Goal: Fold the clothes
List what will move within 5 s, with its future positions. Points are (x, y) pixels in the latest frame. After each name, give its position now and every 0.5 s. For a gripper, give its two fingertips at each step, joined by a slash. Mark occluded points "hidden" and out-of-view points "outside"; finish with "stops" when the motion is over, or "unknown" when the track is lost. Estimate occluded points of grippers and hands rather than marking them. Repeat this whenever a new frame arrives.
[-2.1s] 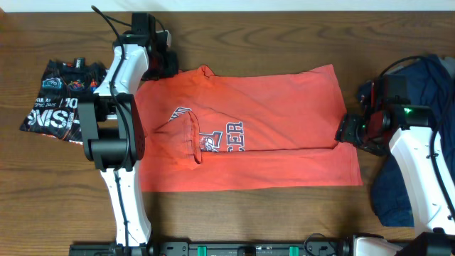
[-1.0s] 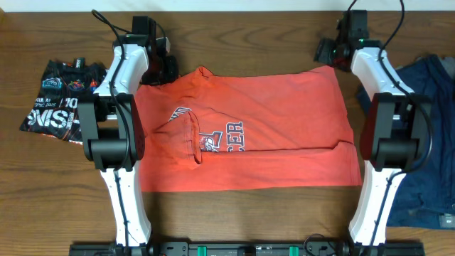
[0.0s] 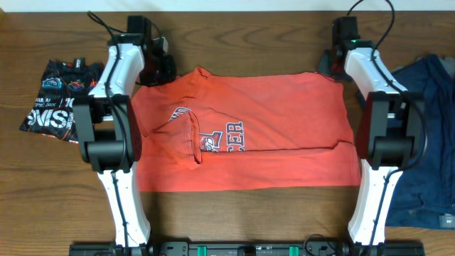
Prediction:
red t-shirt: (244, 133) (240, 132) (238, 147) (238, 153) stops
robot's left gripper: (172, 79)/(172, 79) (165, 79)/(165, 79) (161, 110)/(162, 109) (155, 126)/(156, 126) (155, 147)/(157, 146) (148, 159)/(161, 156) (147, 156)/(161, 152) (147, 156)/(161, 152) (160, 136)/(179, 130) (166, 136)/(193, 132) (209, 141)/(209, 141)
robot's right gripper: (334, 70)/(334, 70) (358, 68)/(358, 68) (366, 106)/(366, 106) (372, 124)/(372, 124) (362, 147)/(362, 147) (360, 156)/(360, 156) (363, 158)/(364, 158) (366, 160)/(375, 161) (349, 155)/(357, 157) stops

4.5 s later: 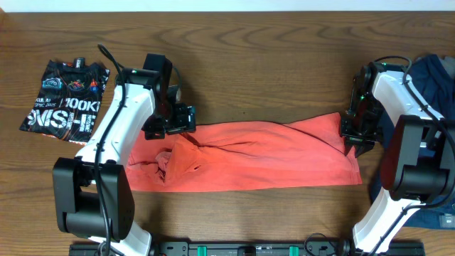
robot's left gripper: (166, 136)/(194, 131) (205, 140)/(206, 140) (232, 148)/(234, 149) (226, 153)/(230, 155) (178, 133)/(184, 133) (177, 166)/(186, 165) (169, 136)/(191, 131) (153, 140)/(176, 133) stops
robot's right gripper: (347, 155)/(355, 156) (347, 155)/(354, 157) (347, 155)/(355, 157) (347, 156)/(355, 157) (347, 156)/(355, 157) (347, 156)/(355, 157) (362, 148)/(371, 150) (355, 162)/(365, 166) (346, 167)/(352, 170) (358, 154)/(358, 154) (364, 161)/(364, 161)

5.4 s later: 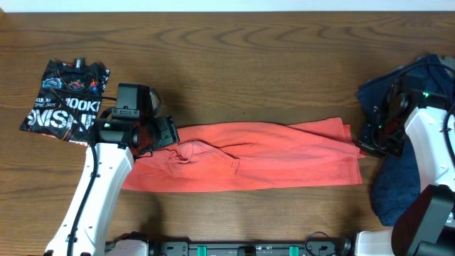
red t-shirt: (240, 156) (240, 156) (240, 156) (239, 156) (239, 156) (240, 155) (245, 154) (227, 156) (223, 156) stops
robot's right gripper: (362, 151)/(362, 151) (357, 155)/(358, 156) (347, 151)/(370, 160) (339, 156)/(362, 164) (343, 158)/(349, 160) (350, 153)/(350, 153) (346, 138)/(346, 138) (290, 142)/(290, 142) (271, 142)/(271, 142) (264, 144)/(267, 144) (262, 145)/(273, 144)

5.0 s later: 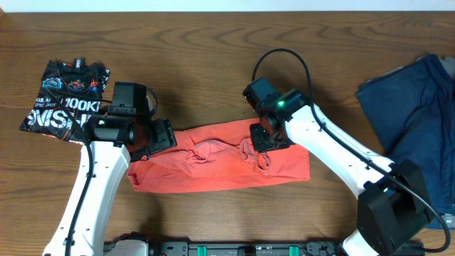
robot's right gripper: (262, 145)/(273, 144) (269, 133)/(281, 135) (277, 130)/(289, 134) (261, 115)/(262, 115) (253, 132)/(262, 132) (260, 144)/(271, 144) (256, 144)/(268, 144) (250, 143)/(261, 143) (254, 147)/(255, 147) (257, 154)/(257, 154) (243, 159)/(244, 159)

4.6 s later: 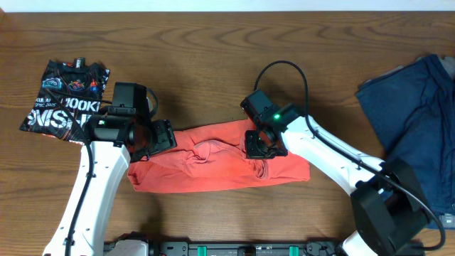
robot's left gripper: (149, 147)/(173, 139) (149, 147)/(173, 139) (149, 147)/(173, 139) (149, 147)/(173, 139) (149, 148)/(174, 139) (135, 148)/(170, 140) (135, 158)/(166, 152) (145, 164)/(171, 159) (135, 148)/(166, 144) (137, 159)/(168, 155) (155, 158)/(162, 157)
robot's right gripper: (256, 154)/(256, 154) (239, 160)/(246, 159) (254, 146)/(259, 146) (251, 137)/(257, 137) (232, 146)/(238, 144) (266, 107)/(285, 105) (290, 122)/(309, 123) (290, 121)/(310, 122) stops

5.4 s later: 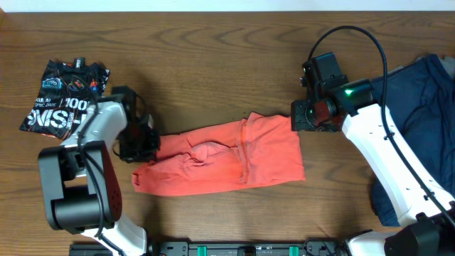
red t-shirt: (223, 156) (188, 151) (204, 151) (219, 151) (235, 151) stops
robot's left gripper: (153, 159)/(154, 159) (128, 140)/(129, 140) (197, 133)/(197, 132) (244, 134)/(244, 134) (258, 132)/(269, 130) (209, 103)/(222, 98) (196, 134)/(209, 130) (196, 158)/(210, 157) (198, 170)/(213, 165) (186, 113)/(206, 110) (194, 144)/(213, 142)
robot's right gripper: (293, 121)/(313, 121) (309, 117)/(330, 119) (319, 117)/(340, 121) (319, 118)/(340, 121) (319, 119)/(340, 122) (296, 121)/(312, 121) (247, 149)/(258, 146) (259, 178)/(272, 178) (279, 142)/(293, 144) (287, 123)/(304, 125) (259, 168)/(274, 166)

